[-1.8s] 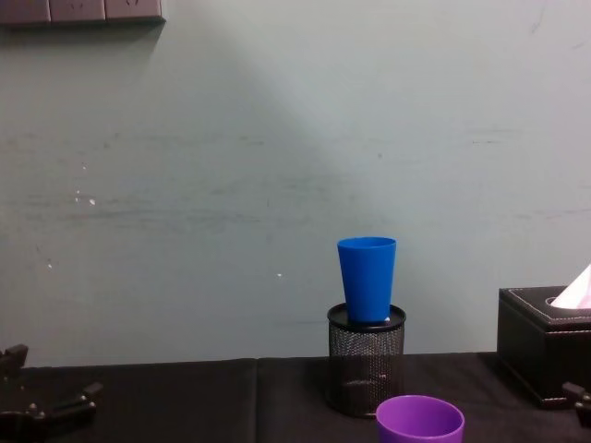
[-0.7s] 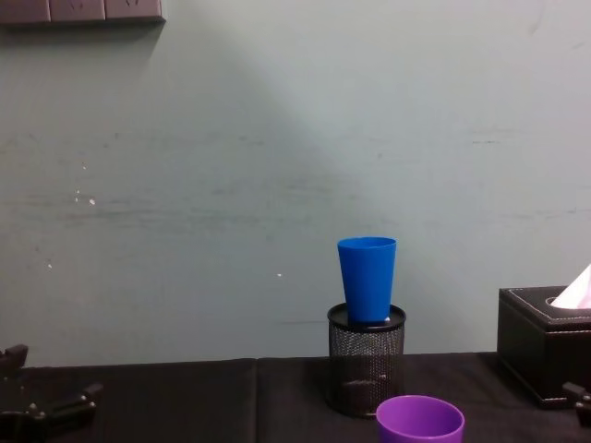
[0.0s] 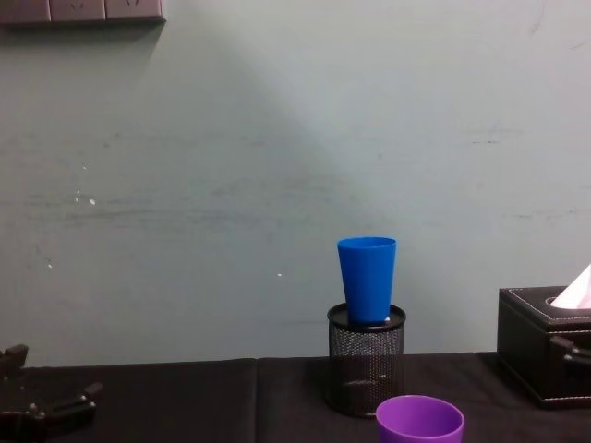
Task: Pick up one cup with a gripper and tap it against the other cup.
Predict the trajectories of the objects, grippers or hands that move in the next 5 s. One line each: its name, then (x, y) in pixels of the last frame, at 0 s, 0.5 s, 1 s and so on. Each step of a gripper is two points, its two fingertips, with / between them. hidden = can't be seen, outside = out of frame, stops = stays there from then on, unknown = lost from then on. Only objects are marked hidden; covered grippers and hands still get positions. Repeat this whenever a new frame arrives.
purple plastic cup: (419, 437) (419, 437) (419, 437) (414, 436) (410, 433) (410, 433) (411, 433) (410, 433) (409, 418) (407, 370) (405, 320)
robot's right gripper: (555, 347)/outside (536, 429)/outside outside/(518, 426) outside/(457, 420) outside/(437, 407) outside/(426, 401) (372, 441)/(424, 400) (377, 437)/(417, 404) (377, 427)/(415, 397) (375, 345)/(414, 321) (373, 288)/(412, 267)

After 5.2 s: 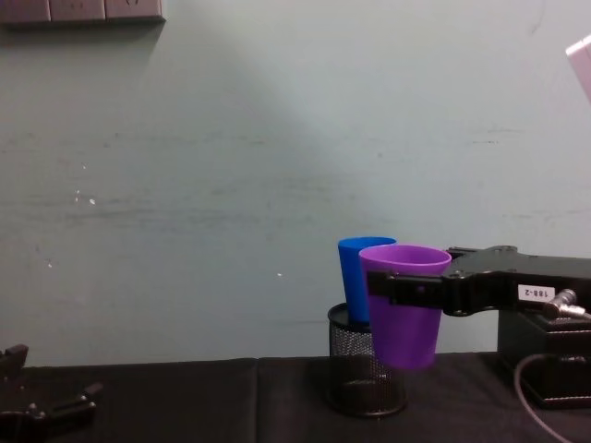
purple plastic cup: (404, 305) (405, 301) (405, 301) (405, 301) (405, 301) (405, 301) (405, 301) (405, 301) (403, 301) (397, 300) (391, 299)
robot's right gripper: (371, 280)/(410, 260) (372, 277)/(411, 258) (372, 277)/(411, 258) (372, 278)/(411, 258) (372, 278)/(411, 258) (372, 278)/(411, 258) (372, 278)/(411, 258) (372, 278)/(411, 258) (372, 278)/(411, 258) (370, 278)/(409, 260) (360, 278)/(398, 263)

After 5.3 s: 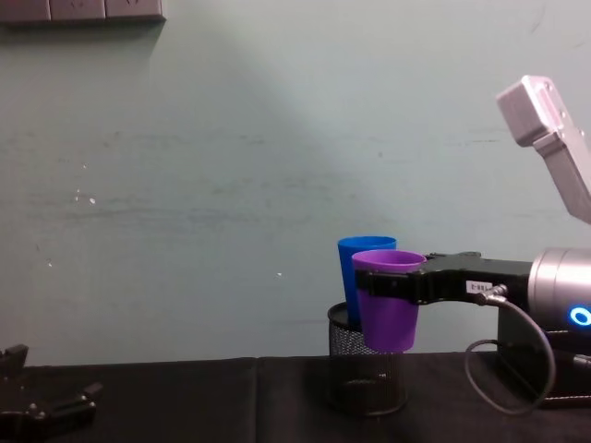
purple plastic cup: (388, 299) (387, 289) (387, 279) (389, 272) stops
robot's right gripper: (360, 277)/(399, 263) (360, 270)/(400, 258) (357, 255)/(396, 245) (358, 249)/(397, 240) stops

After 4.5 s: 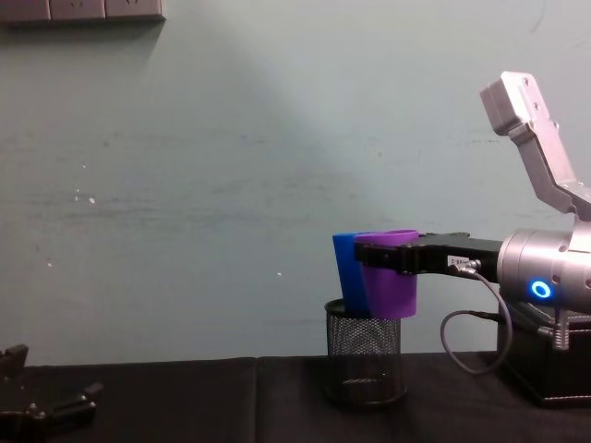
purple plastic cup: (389, 272) (389, 272) (389, 272) (387, 266) (384, 260) (398, 276) (413, 292) (421, 358) (420, 398) (418, 413) (420, 420)
robot's right gripper: (359, 250)/(397, 241) (359, 250)/(397, 241) (359, 250)/(397, 241) (357, 242)/(396, 233) (353, 235)/(393, 226) (359, 233)/(400, 223) (376, 263)/(417, 249) (386, 334)/(422, 312) (385, 376)/(417, 350) (386, 400)/(418, 371) (389, 411)/(419, 380)

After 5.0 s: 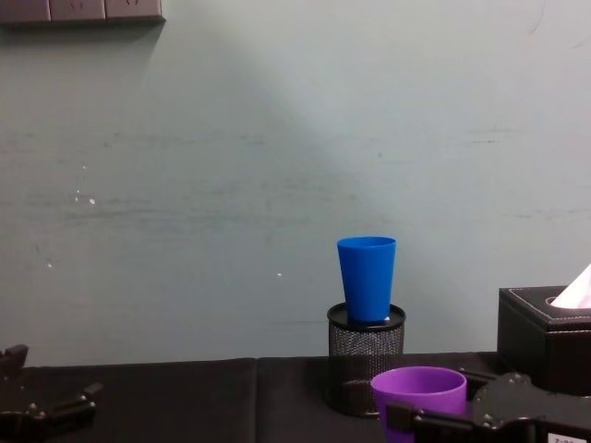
purple plastic cup: (420, 420) (418, 426) (420, 435) (422, 436) (431, 439) stops
robot's right gripper: (389, 411)/(419, 380) (387, 423)/(417, 391) (390, 438)/(419, 405) (391, 440)/(422, 406) outside/(428, 401) (384, 382)/(429, 340) (420, 280)/(486, 262) (495, 312)/(573, 303) (495, 324)/(572, 314) stops

